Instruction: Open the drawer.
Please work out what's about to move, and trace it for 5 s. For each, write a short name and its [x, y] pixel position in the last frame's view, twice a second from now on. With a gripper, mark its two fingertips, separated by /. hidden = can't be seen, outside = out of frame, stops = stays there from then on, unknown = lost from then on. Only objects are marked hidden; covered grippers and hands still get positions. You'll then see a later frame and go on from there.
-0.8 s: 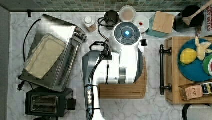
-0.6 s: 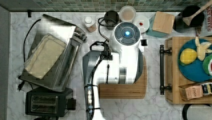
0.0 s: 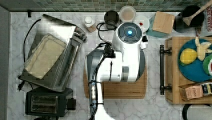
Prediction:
wooden drawer with black handle: [186, 70] [186, 70] [186, 70] [186, 70] [186, 70] [186, 70] [186, 70] [186, 70] [185, 70] [177, 70] [164, 70]
robot gripper: [118, 55]/[133, 55] [129, 59]/[144, 60] [146, 64]/[161, 67] [157, 67]/[171, 72] [157, 67]/[170, 72] [157, 66]/[170, 71] [159, 67]/[171, 72] [158, 68]/[168, 72] [157, 68]/[167, 72] [149, 68]/[159, 72] [135, 68]/[145, 72]

